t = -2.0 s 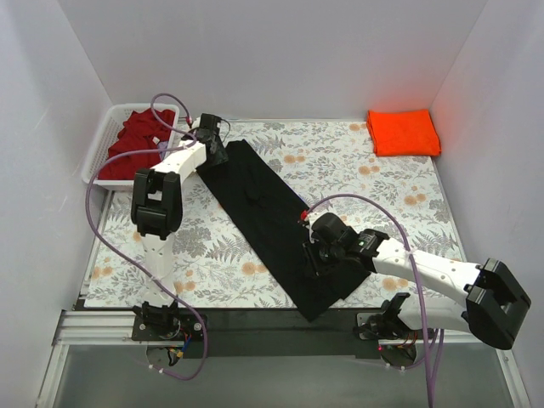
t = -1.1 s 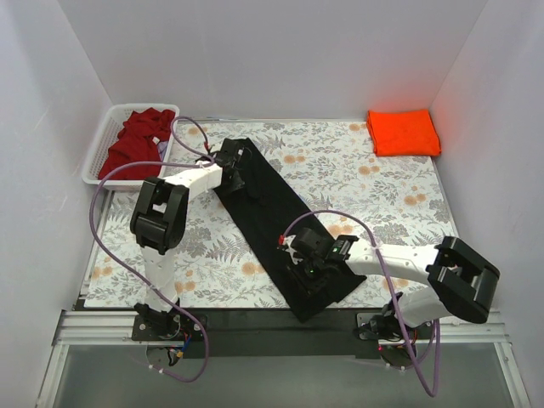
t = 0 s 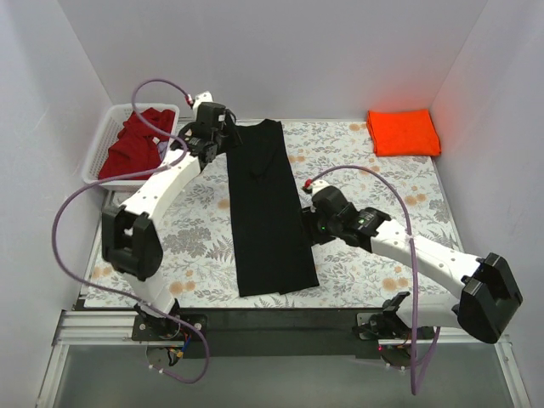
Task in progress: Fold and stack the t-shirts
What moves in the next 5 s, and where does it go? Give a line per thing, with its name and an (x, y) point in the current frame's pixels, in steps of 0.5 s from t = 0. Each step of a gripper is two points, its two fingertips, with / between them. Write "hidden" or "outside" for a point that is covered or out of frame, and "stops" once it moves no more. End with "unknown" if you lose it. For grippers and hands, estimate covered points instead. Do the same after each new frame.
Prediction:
black t-shirt: (269, 210) (269, 210) (269, 210) (269, 210) (269, 210) (269, 210) (269, 210) (268, 210) (270, 221) (272, 227) (270, 205)
robot's left gripper: (218, 146)/(236, 139) (221, 244)/(240, 237) (220, 274)/(238, 266) (220, 276)/(239, 268) (220, 279)/(239, 271) (221, 286)/(239, 279) (228, 290)/(240, 286) (239, 294)/(243, 293) (242, 329)/(244, 329) (241, 261)/(243, 260) (236, 209)/(238, 208)
robot's right gripper: (301, 239)/(316, 233) (317, 279)/(330, 276) (311, 278)/(321, 276) (307, 272)/(318, 270) (312, 280)/(318, 279) (311, 280)/(311, 280) (310, 280)/(310, 280) (310, 280)/(310, 280) (318, 316)/(318, 316) (310, 257)/(310, 257) (310, 209)/(310, 209)

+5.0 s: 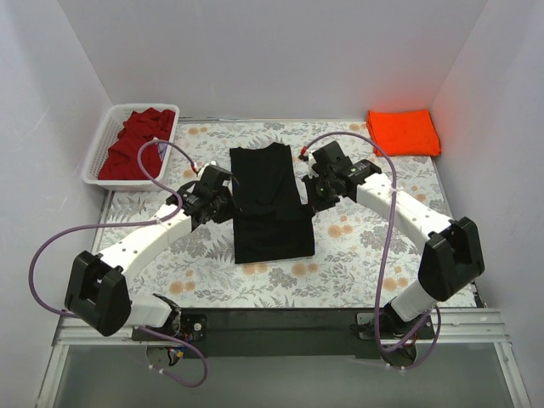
robot's left gripper: (235, 213)/(237, 212) (234, 207)/(236, 206) (232, 211)/(234, 210) (223, 205)/(235, 199) (247, 243)/(249, 242) (247, 245)/(250, 244) (243, 235)/(248, 233) (240, 201)/(243, 199) (239, 196)/(243, 192) (249, 230)/(253, 227) (239, 248)/(242, 245)
robot's right gripper: (309, 211)/(309, 211) (306, 206)/(306, 206) (302, 203)/(302, 203) (305, 195)/(311, 193) (284, 221)/(284, 221) (273, 212)/(273, 212) (284, 178)/(286, 178) (284, 189)/(286, 190) (292, 188)/(294, 189) (285, 228)/(287, 228) (293, 243)/(294, 244)

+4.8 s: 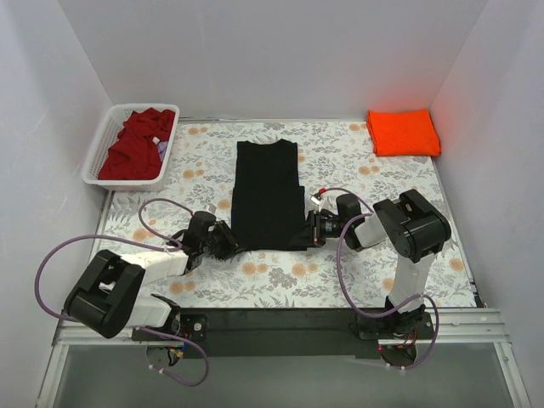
black t-shirt: (269, 196) (269, 196) (269, 197) (269, 197) (269, 199) (269, 199) (269, 202) (269, 207) (269, 211) stops
robot's left gripper: (244, 248)/(247, 245) (232, 241)/(235, 238) (227, 246)/(231, 242) (236, 244)/(238, 242) (225, 246)/(233, 240) (222, 249)/(240, 243) (227, 252)/(239, 249) (237, 250)/(239, 249) (238, 266)/(240, 265) stops
robot's right gripper: (289, 243)/(291, 244) (277, 237)/(278, 237) (247, 248)/(249, 249) (251, 242)/(252, 242) (271, 241)/(274, 241) (302, 238)/(319, 234) (306, 243)/(323, 240) (306, 250)/(321, 246) (306, 253)/(317, 250) (305, 262)/(314, 260) (306, 262)/(313, 260)

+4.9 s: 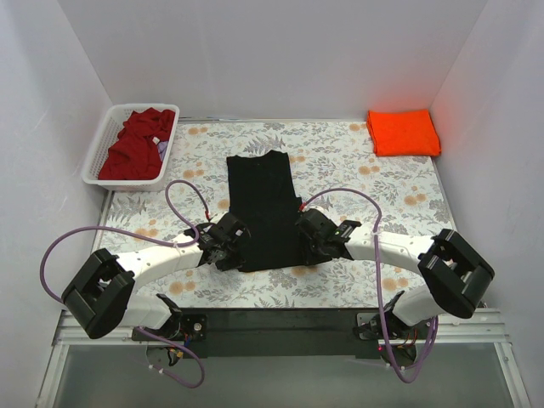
black t-shirt: (268, 212) (267, 212) (270, 242) (271, 257) (268, 243) (264, 228) (274, 255) (281, 273) (280, 262) (278, 258) (275, 253)
robot's left gripper: (238, 267)/(240, 266) (238, 267)/(240, 267) (242, 285)/(245, 285) (248, 311)/(251, 311) (239, 258)/(242, 257) (234, 243)/(236, 242) (247, 316)/(249, 316) (247, 268)/(249, 267) (240, 247)/(242, 246) (241, 236)/(243, 235) (229, 222)/(244, 217)
robot's right gripper: (305, 262)/(313, 260) (307, 263)/(308, 262) (308, 276)/(308, 276) (321, 299)/(321, 299) (306, 242)/(307, 242) (303, 237)/(303, 237) (326, 310)/(326, 310) (314, 266)/(314, 266) (318, 246)/(318, 246) (313, 237)/(313, 237) (311, 225)/(323, 222)

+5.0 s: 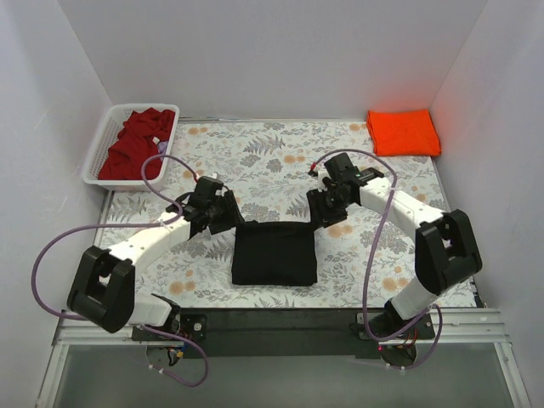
robot's left gripper: (230, 227)/(244, 222) (245, 223)/(248, 221) (249, 218)/(250, 216) (250, 210)/(259, 206) (249, 265)/(251, 264) (234, 245)/(243, 239) (201, 217)/(220, 210) (203, 219)/(223, 213) (222, 230)/(236, 225) (238, 264)/(243, 261) (237, 250)/(251, 245)
robot's right gripper: (311, 229)/(322, 226) (293, 227)/(301, 225) (296, 219)/(301, 220) (293, 222)/(296, 221) (298, 271)/(301, 272) (290, 264)/(292, 262) (248, 275)/(251, 275) (246, 273)/(250, 275) (259, 240)/(262, 239) (287, 225)/(292, 227) (305, 213)/(313, 213)

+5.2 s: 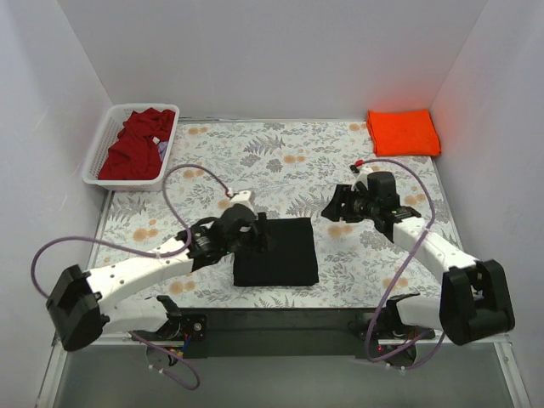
black t-shirt: (275, 252) (275, 252) (275, 252) (275, 253) (274, 253) (275, 254) (274, 254) (277, 245) (293, 210) (327, 155) (354, 132)
robot's left gripper: (257, 243)/(274, 243) (301, 266)/(316, 280) (308, 273)/(319, 288) (308, 277)/(310, 279) (307, 275)/(309, 277) (309, 274)/(311, 276) (310, 273)/(313, 275) (309, 255)/(328, 270) (246, 208)/(273, 212) (191, 215)/(219, 210) (187, 220)/(215, 215)
robot's right gripper: (322, 212)/(335, 212) (352, 232)/(376, 237) (346, 241)/(369, 246) (335, 246)/(354, 251) (322, 249)/(333, 258) (303, 255)/(313, 264) (300, 265)/(300, 265) (298, 253)/(298, 253) (320, 203)/(320, 203) (356, 149)/(356, 149) (384, 128)/(384, 128)

